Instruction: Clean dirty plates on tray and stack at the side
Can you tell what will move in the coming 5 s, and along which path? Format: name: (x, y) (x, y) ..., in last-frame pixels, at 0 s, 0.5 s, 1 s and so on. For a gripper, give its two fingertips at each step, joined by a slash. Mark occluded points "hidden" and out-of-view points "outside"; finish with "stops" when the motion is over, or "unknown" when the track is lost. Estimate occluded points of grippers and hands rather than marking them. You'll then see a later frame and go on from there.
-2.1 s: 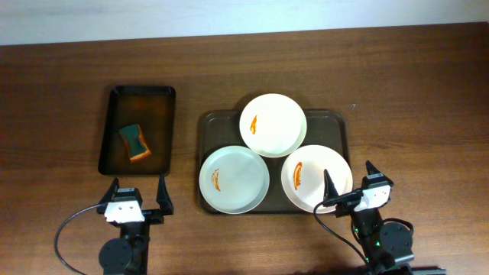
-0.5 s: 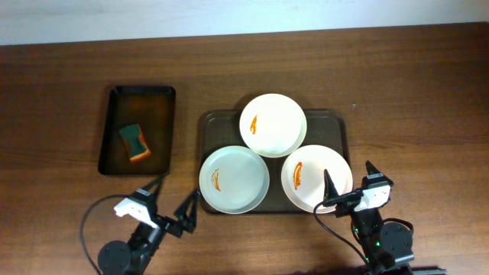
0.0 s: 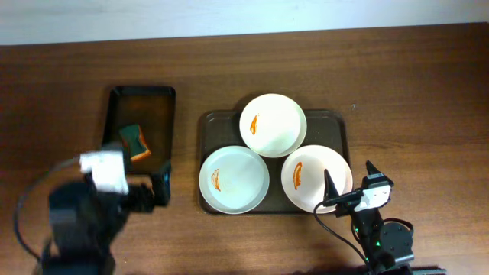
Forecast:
green and orange sponge: (135, 143) (135, 143) (135, 144) (134, 145) (134, 145) (134, 145) (134, 144) (133, 145) (134, 146) (120, 123) (115, 110)
robot's left gripper: (129, 166)/(172, 170) (112, 131)/(150, 122) (127, 145)/(147, 137) (125, 150)/(145, 143) (136, 155)/(136, 155) (131, 141)/(139, 138) (118, 137)/(150, 126) (118, 139)/(150, 127) (130, 143)/(139, 140) (125, 128)/(125, 128) (118, 100)/(118, 100)

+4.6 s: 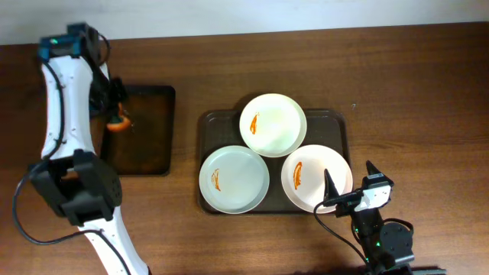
green and orange sponge: (117, 117) (115, 108) (119, 106) (131, 113) (110, 65) (121, 86) (132, 107) (132, 111) (124, 102) (161, 109) (234, 152)
robot's left gripper: (118, 113)/(118, 113) (130, 122)/(130, 122) (102, 60)/(102, 60) (133, 109)/(133, 109) (116, 74)/(116, 74) (132, 86)/(132, 86) (147, 129)/(147, 129) (128, 104)/(128, 104) (127, 99)/(127, 99) (128, 80)/(128, 80) (242, 162)/(242, 162)

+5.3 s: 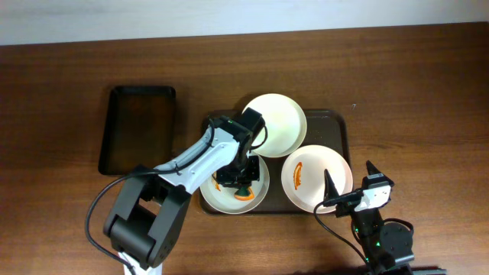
robot's left gripper: (241, 185)/(244, 185) (207, 165)/(244, 158) (200, 163)/(238, 156) (200, 163)/(237, 156) (200, 162)/(237, 156) (200, 162)/(237, 156) (200, 162)/(237, 156) (200, 162)/(237, 156) (200, 162)/(237, 156) (200, 162)/(237, 156) (229, 178)/(244, 176)
robot's right gripper: (327, 171)/(364, 163) (327, 171)/(364, 163) (327, 171)/(364, 163) (307, 185)/(335, 167) (320, 220)/(340, 188) (319, 165)/(354, 156) (280, 150)/(301, 150) (265, 170)/(274, 170) (261, 173)/(271, 172) (271, 175)/(271, 175) (270, 174)/(270, 174)

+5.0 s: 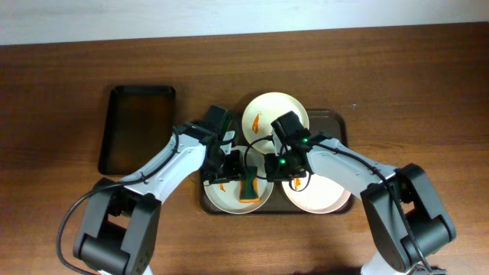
green and orange sponge: (249, 184) (249, 185) (242, 185) (212, 179) (216, 182) (212, 178) (198, 164) (184, 149) (182, 145) stops
pale blue plate: (238, 180) (239, 180) (238, 179) (234, 179) (236, 179) (237, 179) (236, 178) (235, 177) (235, 176) (241, 166) (250, 154)
robot's left gripper: (229, 178)/(244, 176) (243, 178)/(257, 177) (241, 180)/(241, 180) (202, 169)/(202, 169) (226, 181)/(226, 181) (197, 167)/(197, 167) (188, 133)/(188, 133) (175, 135)/(175, 135) stops
robot's right gripper: (270, 174)/(270, 174) (271, 174)/(271, 174) (271, 174)/(271, 174) (268, 174)/(268, 174) (269, 174)/(269, 174) (263, 173)/(263, 173) (270, 174)/(270, 174) (268, 156)/(282, 153) (260, 162)/(271, 160) (258, 169)/(262, 169) (272, 149)/(272, 149)

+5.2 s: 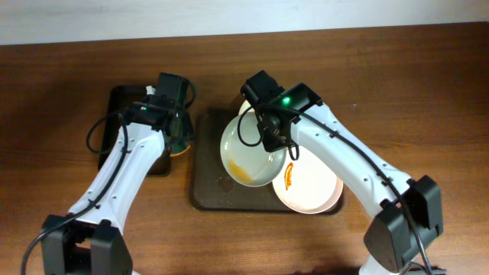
green and orange sponge: (180, 144) (176, 144) (176, 144) (176, 144) (176, 144) (176, 144) (176, 144) (188, 149) (199, 159) (204, 165) (203, 147)
pale blue plate: (253, 149) (258, 140) (265, 121) (380, 114) (389, 138) (382, 140) stops
cream plate: (271, 121) (271, 121) (271, 121) (271, 121) (271, 121) (263, 126) (237, 143) (225, 165) stops
robot's left gripper: (173, 132)/(173, 132) (170, 133)/(170, 133) (170, 133)/(170, 133) (170, 132)/(170, 132) (170, 131)/(170, 131) (170, 131)/(170, 131) (170, 131)/(170, 131) (184, 134)/(184, 134) (226, 166)/(226, 166) (193, 155)/(193, 155) (215, 151)/(215, 151)
robot's right gripper: (284, 138)/(285, 138) (266, 131)/(266, 131) (300, 120)/(300, 120) (405, 132)/(406, 133) (318, 114)/(343, 124) (294, 124)/(310, 129) (267, 139)/(268, 139) (257, 160)/(257, 160) stops

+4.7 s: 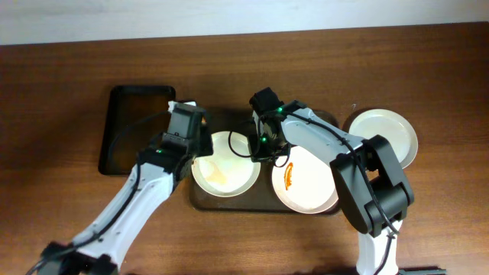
green and orange sponge: (201, 134) (204, 156) (208, 159) (209, 158) (208, 162) (207, 166) stops
cream plate: (226, 164) (226, 164) (227, 163) (233, 159) (244, 150) (255, 142) (300, 102) (320, 110) (380, 137) stops
robot's left gripper: (197, 133)/(197, 133) (212, 156)/(212, 156) (190, 141)/(190, 141) (222, 161)/(222, 161) (185, 150)/(185, 150) (201, 154)/(201, 154) stops
robot's right gripper: (258, 159)/(258, 159) (258, 159)/(259, 158) (258, 158)/(258, 158) (258, 158)/(259, 158) (257, 158)/(257, 158) (284, 139)/(285, 139) (316, 97)/(317, 97) (360, 114)/(360, 114) (400, 132)/(420, 152) (336, 147)/(366, 157) (324, 178)/(344, 183)

